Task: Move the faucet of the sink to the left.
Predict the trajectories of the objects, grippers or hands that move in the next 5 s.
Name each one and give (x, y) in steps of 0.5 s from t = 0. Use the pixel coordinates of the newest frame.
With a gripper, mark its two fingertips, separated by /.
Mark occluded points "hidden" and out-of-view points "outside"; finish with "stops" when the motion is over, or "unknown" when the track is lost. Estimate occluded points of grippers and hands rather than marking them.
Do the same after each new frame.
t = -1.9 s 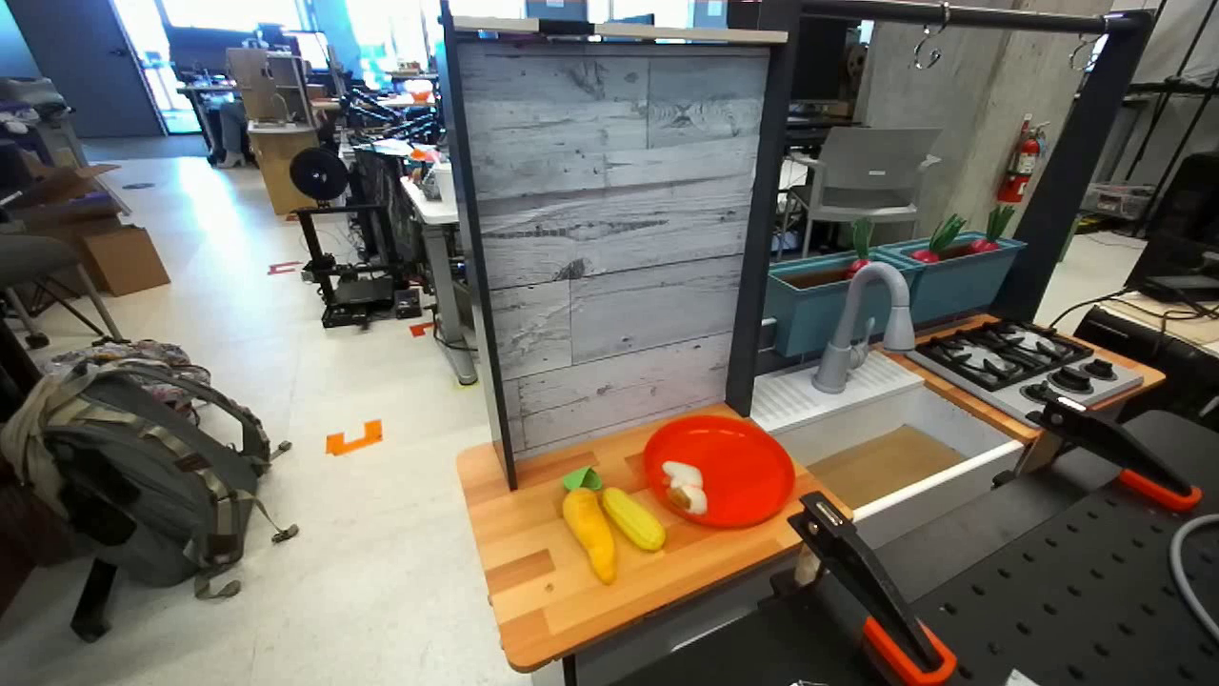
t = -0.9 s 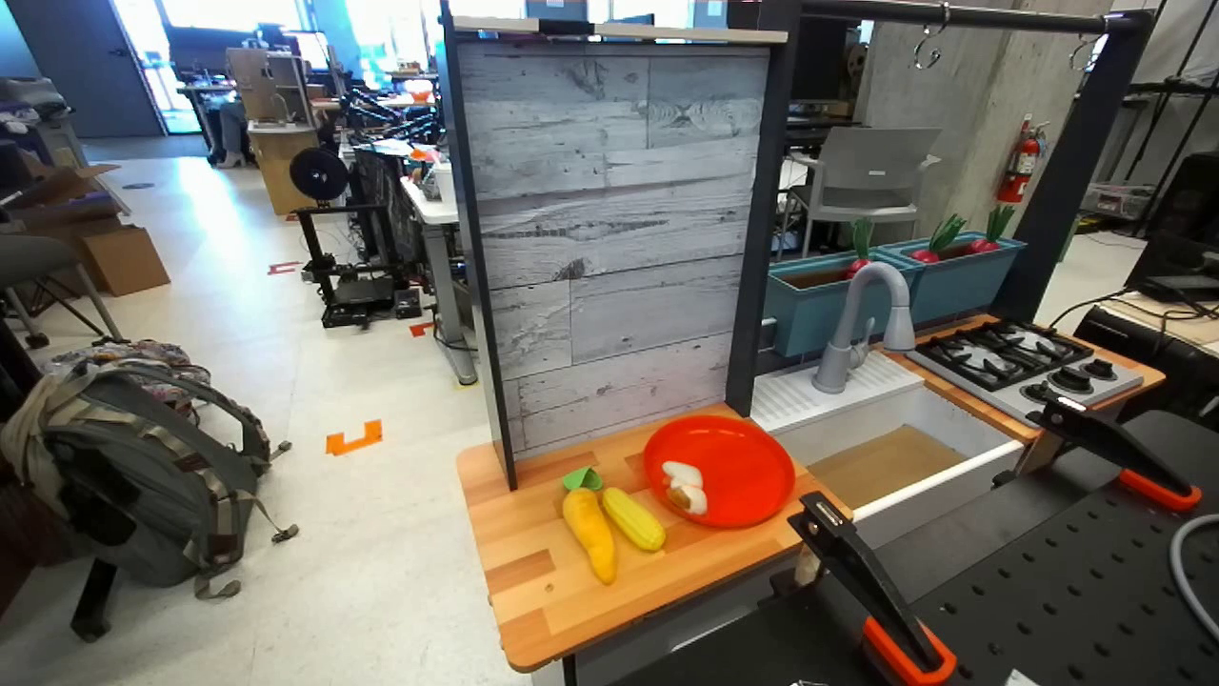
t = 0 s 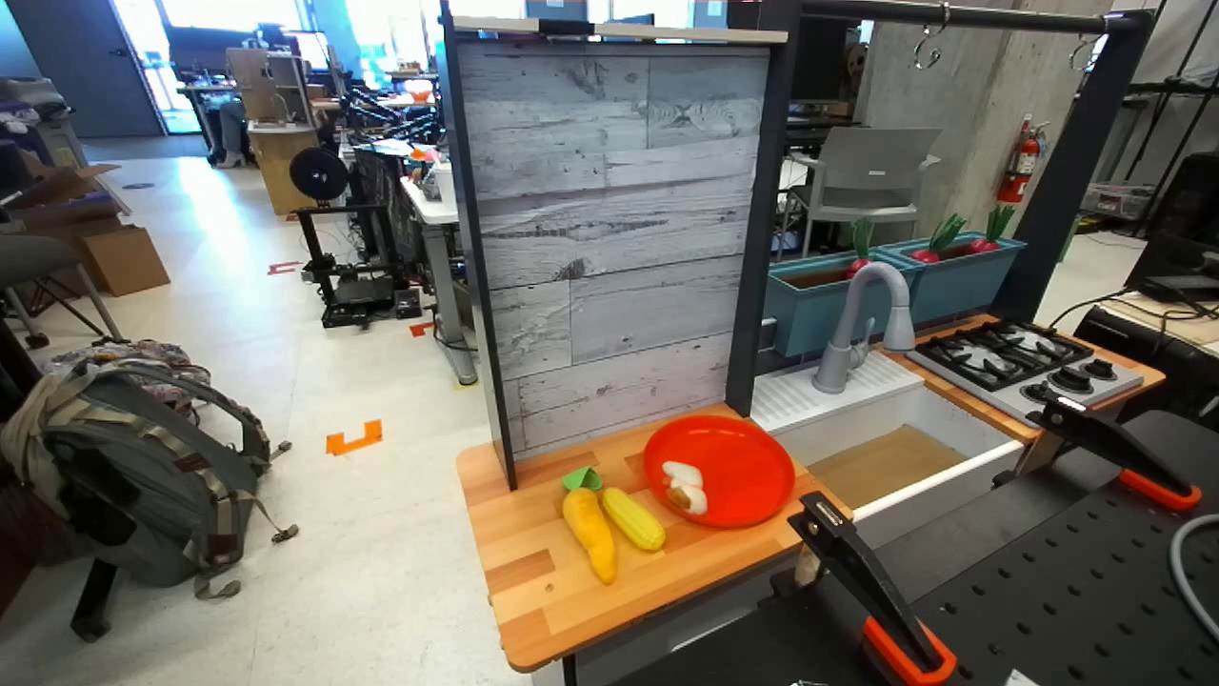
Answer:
gripper: outside outside outside outside outside outside (1029, 29)/(936, 27) (977, 145)/(899, 147) (967, 229)/(894, 232) (966, 266)/(896, 268) (949, 292)/(883, 296)

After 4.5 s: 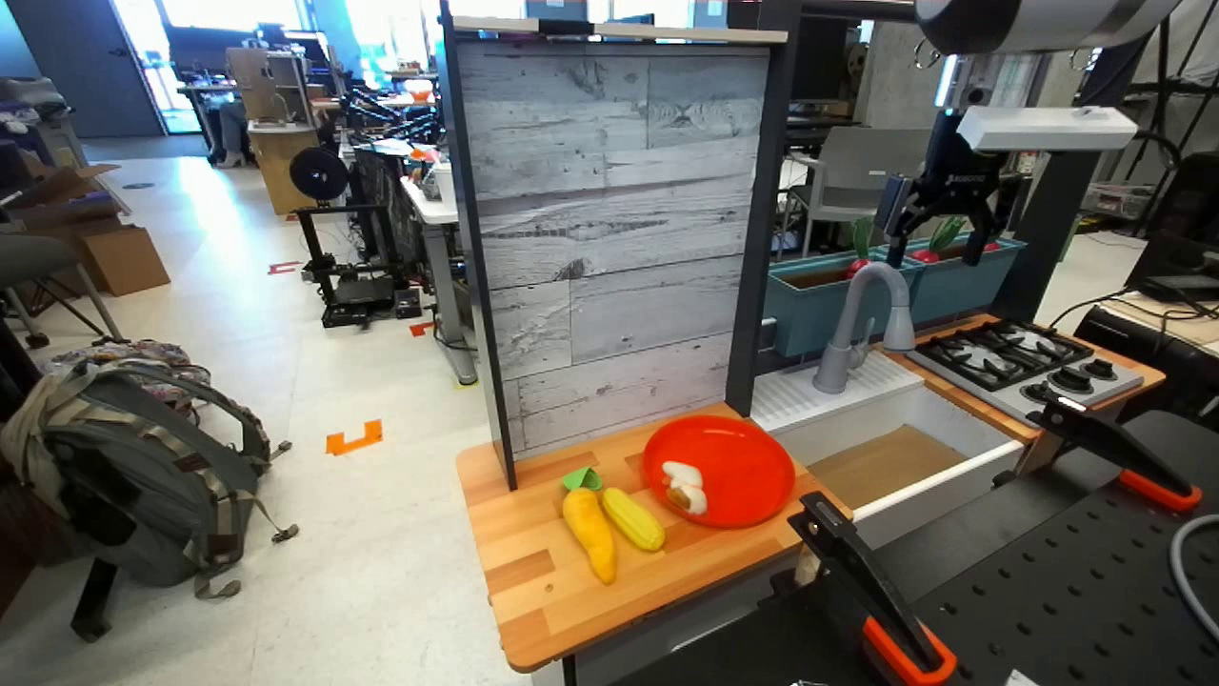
grey toy faucet: (861, 324) (861, 324) (861, 324) (857, 326) (853, 328) (842, 326) stops
gripper: (967, 263)/(897, 266) (950, 291)/(884, 295) (926, 301)/(886, 304) (905, 305)/(888, 306) (892, 307)/(874, 307) (855, 302)/(838, 298) (840, 299)/(823, 294) (840, 294)/(798, 280) (844, 286)/(780, 264) (845, 272)/(781, 250) (853, 176)/(786, 150)

